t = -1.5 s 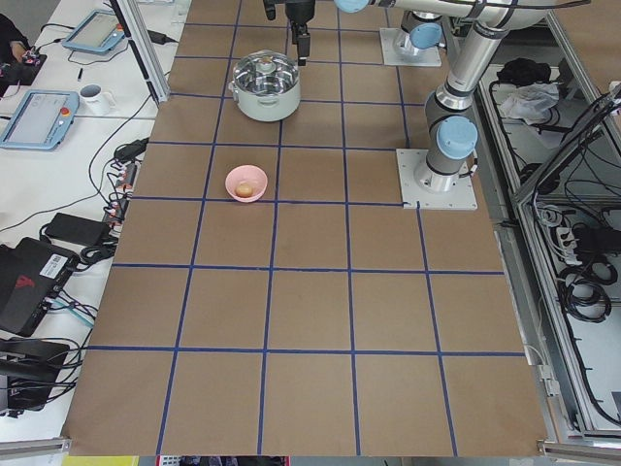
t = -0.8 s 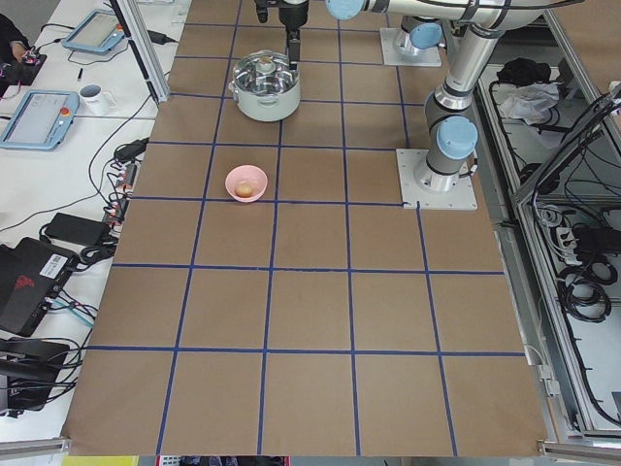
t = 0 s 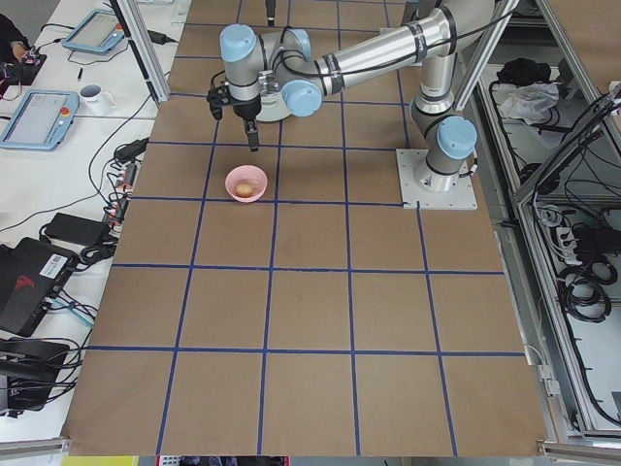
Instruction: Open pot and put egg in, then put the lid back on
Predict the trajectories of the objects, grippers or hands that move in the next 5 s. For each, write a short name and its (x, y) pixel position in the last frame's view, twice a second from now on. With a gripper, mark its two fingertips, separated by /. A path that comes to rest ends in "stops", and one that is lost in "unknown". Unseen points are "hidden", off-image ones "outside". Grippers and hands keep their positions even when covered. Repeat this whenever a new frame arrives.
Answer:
glass pot lid: hidden hidden (266, 72) (266, 72) (266, 72) (267, 72) (267, 56) (268, 37) (270, 23) (272, 9) (273, 1)
robot's left gripper: (255, 149)/(250, 128) (248, 182)/(245, 161) (245, 194)/(245, 172) (244, 196)/(244, 174) (243, 194)/(243, 173) (243, 194)/(243, 172) (242, 191)/(242, 169) (241, 192)/(241, 170) (246, 195)/(247, 174) stops
robot's right gripper: (271, 27)/(271, 13) (266, 51)/(266, 37) (261, 64)/(262, 50) (263, 71)/(264, 57) (265, 72)/(266, 59) (268, 70)/(268, 62) (270, 56)/(269, 49) (271, 13)/(270, 6) outside outside outside

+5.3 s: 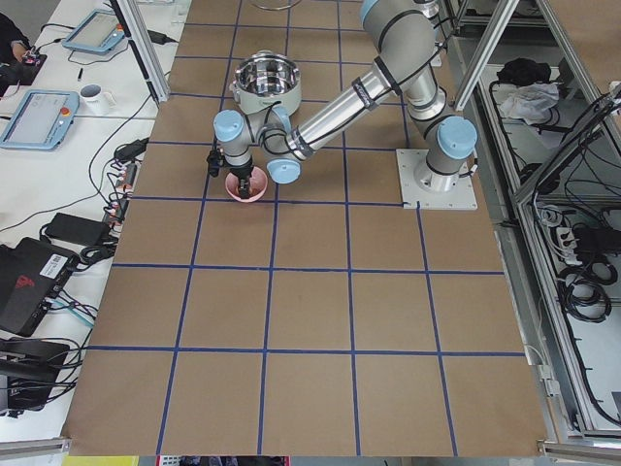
brown egg: (244, 190) (244, 190) (244, 187) (242, 181) (241, 175) (248, 123) (256, 87) (263, 80) (267, 81) (268, 86) (269, 88)
robot's left gripper: (248, 199)/(249, 178) (248, 197)/(249, 181) (248, 195)/(249, 184) (247, 191)/(246, 180) (242, 167)/(242, 157) (252, 115)/(250, 105) (263, 92)/(262, 83) (270, 84)/(269, 75) (272, 89)/(271, 81) (271, 86)/(269, 71) (279, 67)/(276, 49)

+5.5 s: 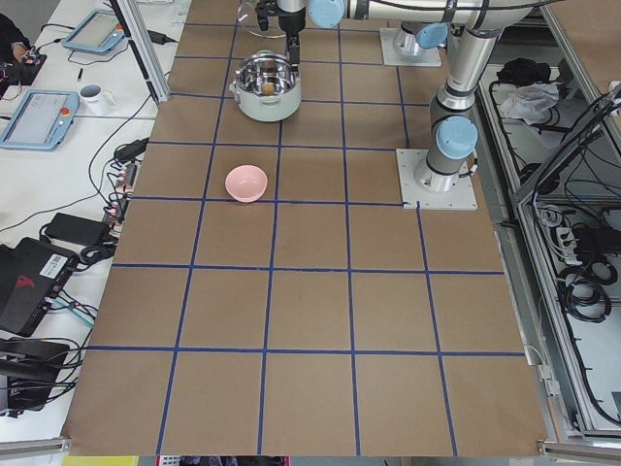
glass pot lid: (267, 16) (262, 37) (260, 54) (263, 60) (266, 66) (268, 71) stops
robot's right gripper: (273, 12)/(273, 4) (266, 37)/(267, 30) (260, 56)/(262, 48) (264, 63)/(267, 56) (268, 64)/(271, 57) (268, 66)/(271, 59) (267, 68)/(270, 61) (266, 69)/(269, 62) (266, 68)/(269, 60) (267, 57)/(272, 45) (271, 19)/(272, 6)

